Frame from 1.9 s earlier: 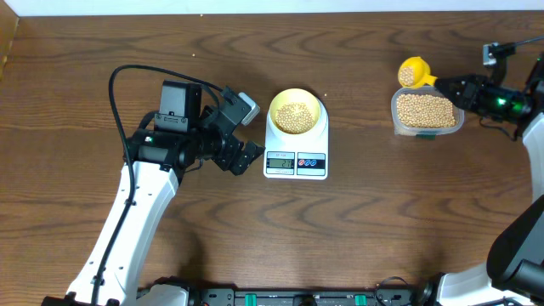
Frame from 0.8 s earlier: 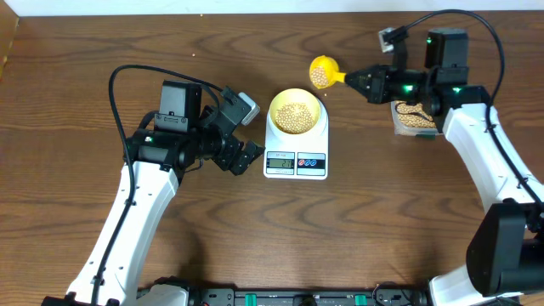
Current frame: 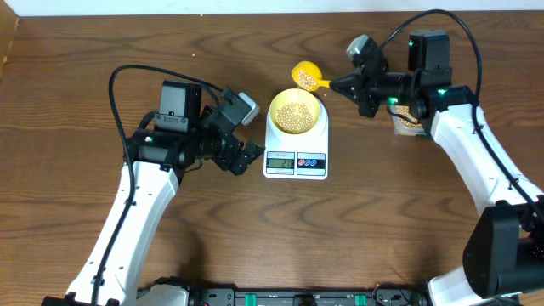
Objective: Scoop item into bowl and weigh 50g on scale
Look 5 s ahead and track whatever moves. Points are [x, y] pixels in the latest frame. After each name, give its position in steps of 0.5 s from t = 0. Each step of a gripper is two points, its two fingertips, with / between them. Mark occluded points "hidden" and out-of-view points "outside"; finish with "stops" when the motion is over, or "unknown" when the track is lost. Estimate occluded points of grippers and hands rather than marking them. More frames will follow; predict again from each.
yellow plastic scoop: [310, 77] [307, 77] [307, 76] [319, 68] [374, 39] hidden [436, 84] [424, 99] [417, 104] [418, 107] [425, 109]
robot's right gripper: [331, 85]/[331, 85] [329, 86]/[329, 86] [329, 86]/[329, 86] [333, 75]/[333, 75] [382, 50]/[382, 50] [442, 76]/[442, 76] [440, 96]/[440, 96] [430, 111]/[430, 111] [417, 118]/[417, 118] [423, 118]/[423, 118] [436, 115]/[436, 115]

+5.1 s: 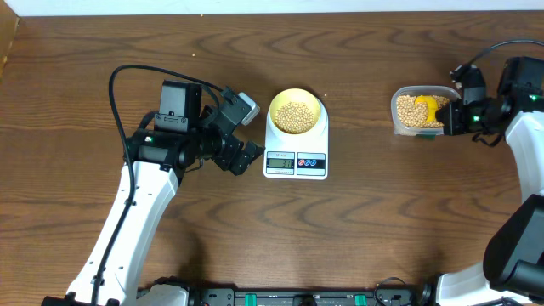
yellow plastic scoop: [427, 109] [427, 100] [406, 85] [386, 70] [360, 59] [320, 65] [312, 72] [305, 78] [301, 81] stops
robot's right gripper: [439, 114]/[439, 114] [439, 105]/[439, 105] [438, 102]/[438, 102] [434, 89]/[434, 89] [373, 66]/[373, 66] [339, 73]/[339, 73] [333, 79]/[333, 79] [328, 84]/[328, 84] [320, 89]/[320, 89] stops

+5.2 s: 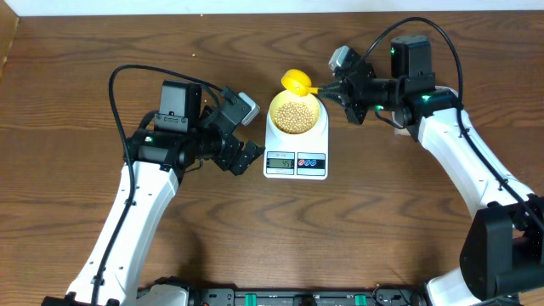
yellow plastic scoop: [299, 83] [299, 83] [299, 83] [306, 80] [309, 75] [356, 44] [415, 76] [417, 101] [415, 107] [414, 109] [417, 113]
robot's right gripper: [320, 92]/[320, 92] [320, 92]/[320, 92] [320, 92]/[320, 92] [325, 89]/[325, 89] [326, 86]/[326, 86] [370, 60]/[370, 60] [429, 86]/[429, 86] [422, 113]/[422, 113] [429, 120]/[429, 120] [416, 122]/[416, 122] [427, 121]/[427, 121]

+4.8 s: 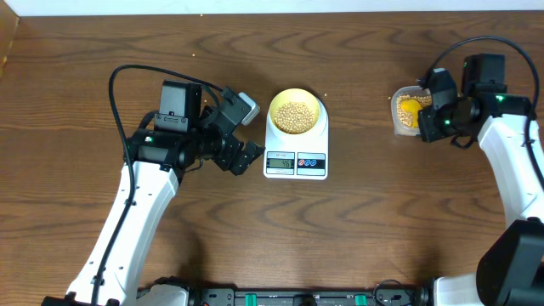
yellow plastic scoop: [413, 110] [422, 104] [426, 85] [391, 70] [337, 77] [317, 83] [311, 80] stops
robot's right gripper: [421, 122]/[421, 122] [432, 118]/[432, 118] [442, 92]/[442, 92] [401, 78]/[401, 78] [351, 87]/[351, 87] [335, 93]/[335, 93] [335, 91]/[335, 91] [329, 90]/[329, 90] stops

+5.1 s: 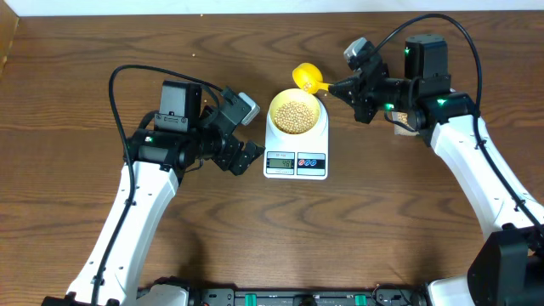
yellow plastic scoop: [310, 79] [309, 78] [309, 78] [309, 78] [309, 78] [342, 53] [397, 25] [404, 51] [414, 80] [422, 105] [418, 105]
robot's right gripper: [330, 89]/[330, 89] [330, 89]/[330, 89] [330, 89]/[330, 89] [330, 89]/[330, 89] [330, 89]/[330, 89] [349, 74]/[349, 74] [411, 42]/[411, 42] [420, 50]/[420, 50] [411, 95]/[411, 95] [433, 109]/[433, 109] [423, 108]/[423, 108]

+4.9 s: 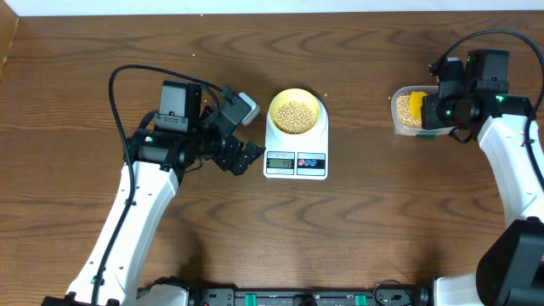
yellow plastic scoop: [419, 105] [413, 104] [410, 105] [411, 108] [410, 108] [419, 107] [417, 93] [372, 77] [325, 79] [311, 83] [311, 83]
robot's right gripper: [426, 109]/[426, 109] [413, 107]/[413, 107] [415, 112]/[415, 112] [411, 112]/[411, 112] [418, 115]/[418, 115] [433, 115]/[433, 115] [432, 99]/[432, 99] [389, 80]/[389, 80] [338, 90]/[338, 90] stops

